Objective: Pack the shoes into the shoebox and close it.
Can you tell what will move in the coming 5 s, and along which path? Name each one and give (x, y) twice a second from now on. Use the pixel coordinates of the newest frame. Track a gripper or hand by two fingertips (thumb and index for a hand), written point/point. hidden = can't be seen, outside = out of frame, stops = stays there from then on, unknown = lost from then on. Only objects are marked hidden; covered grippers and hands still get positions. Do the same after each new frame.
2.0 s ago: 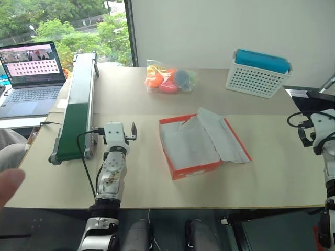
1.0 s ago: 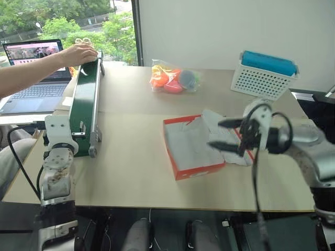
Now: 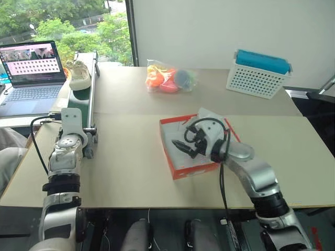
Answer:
cream patterned shoe: (80, 76) (77, 90) (75, 103) (76, 111) (76, 114) (76, 114) (94, 85) (141, 94) (164, 103) (170, 103) (170, 101)
left gripper: (64, 113)/(91, 116) (61, 109)/(87, 113) (59, 107)/(84, 111) (61, 107)/(86, 112) (65, 107)/(81, 110) (67, 108)/(79, 110) (87, 84)/(99, 83) (136, 95)/(146, 94) (161, 104)/(170, 104) (169, 107)/(176, 108) (168, 105)/(179, 109)
right gripper: (186, 127)/(172, 141) (180, 133)/(167, 147) (176, 139)/(165, 157) (173, 139)/(163, 158) (175, 137)/(164, 156) (176, 136)/(165, 154) (178, 130)/(166, 146) (184, 102)/(178, 107) (177, 89)/(174, 93) stops

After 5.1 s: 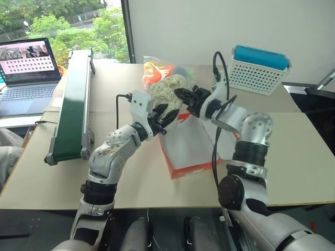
cream patterned shoe: (170, 100) (197, 97) (196, 131) (203, 142) stops
cream patterned shoe: hidden hidden hidden hidden hidden hidden hidden hidden (78, 56) (76, 67) (74, 81)
red shoebox with hinged lid: (193, 146) (193, 146) (194, 145) (197, 145) (200, 146) stops
left gripper: (168, 104)/(180, 109) (155, 123)/(165, 130) (149, 141)/(156, 151) (149, 140)/(157, 149) (143, 130)/(151, 139) (106, 118)/(124, 122) (64, 113)/(93, 114) (67, 114)/(97, 116) (71, 115)/(101, 117) (70, 115)/(99, 117) (60, 115)/(88, 117)
right gripper: (176, 89)/(174, 92) (204, 83)/(202, 85) (195, 117)/(193, 120) (195, 126)/(192, 130) (195, 110)/(185, 119) (190, 114)/(176, 128) (181, 137)/(168, 154) (181, 137)/(168, 153) stops

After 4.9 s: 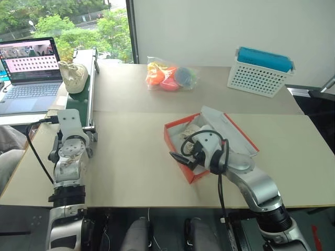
cream patterned shoe: (74, 77) (71, 93) (72, 103) (72, 112) (70, 116) (70, 116) (70, 116) (70, 116) (97, 105) (149, 99) (166, 103)
left gripper: (61, 116)/(89, 117) (55, 115)/(84, 115) (53, 113)/(81, 113) (52, 112)/(79, 111) (54, 111)/(74, 111) (59, 111)/(70, 111) (59, 111)/(70, 111) (60, 111)/(70, 111) (89, 109)/(99, 108) (142, 104)/(150, 103) (158, 108)/(165, 107)
right gripper: (183, 137)/(169, 152) (184, 138)/(171, 153) (186, 137)/(172, 151) (187, 134)/(172, 149) (188, 133)/(173, 147) (189, 132)/(174, 146) (189, 132)/(175, 145) (190, 131)/(175, 144) (187, 121)/(174, 132) (174, 84)/(170, 87) (172, 90)/(169, 94)

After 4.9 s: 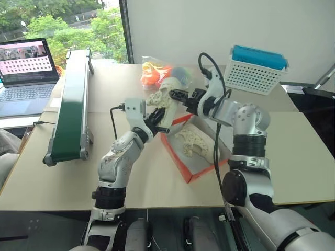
cream patterned shoe: (166, 103) (166, 103) (172, 110) (181, 122) (190, 135) (193, 147) (193, 150) (187, 153) stops
left gripper: (158, 108)/(165, 107) (158, 109)/(165, 108) (156, 114)/(164, 115) (153, 122)/(161, 126) (150, 131)/(158, 136) (150, 132)/(158, 138) (149, 131)/(158, 138) (157, 138)/(164, 145) (159, 138)/(166, 147) (156, 141)/(163, 151) (155, 143)/(162, 152)
right gripper: (172, 89)/(169, 94) (174, 91)/(171, 94) (179, 99)/(177, 101) (187, 110)/(185, 112) (195, 121)/(193, 123) (196, 136)/(194, 138) (190, 138)/(192, 145) (186, 132)/(183, 143) (191, 119)/(185, 125) (237, 138)/(232, 142) (251, 158)/(252, 168)
hand on the right: outside (25, 118)/(31, 112) (31, 119)/(38, 113) (32, 122)/(38, 118) (32, 125)/(38, 123) (32, 127)/(38, 125) (29, 130)/(35, 129) (31, 131)/(37, 130) (31, 133)/(38, 132) stops

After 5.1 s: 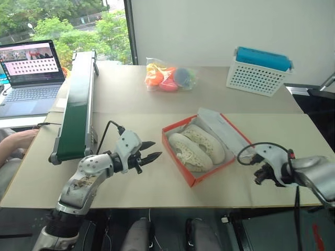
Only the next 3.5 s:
cream patterned shoe: (204, 144) (207, 142) (204, 140) (200, 138) hidden hidden hidden hidden
red shoebox with hinged lid: (199, 149) (202, 148) (200, 146) (197, 143) (195, 141) (194, 140) (194, 142) (197, 142)
left gripper: (155, 143)/(162, 152) (157, 140)/(163, 151) (158, 138)/(164, 149) (157, 138)/(164, 148) (157, 137)/(164, 147) (157, 136)/(163, 146) (151, 134)/(158, 143) (136, 124)/(144, 129)
right gripper: (251, 161)/(254, 173) (246, 150)/(245, 154) (245, 142)/(245, 147) (241, 130)/(239, 135) (215, 136)/(211, 140) (196, 137)/(192, 140) (198, 136)/(197, 142) (236, 122)/(242, 135)
hand on the left: outside (44, 160)/(13, 147) (74, 114)/(27, 117) (16, 77)/(0, 73) outside outside outside outside
hand on the right: (33, 131)/(40, 130) (35, 127)/(42, 125) outside (34, 127)/(34, 134) (32, 129)/(35, 133) (31, 131)/(36, 133) (33, 132)/(38, 134) (37, 129)/(42, 130)

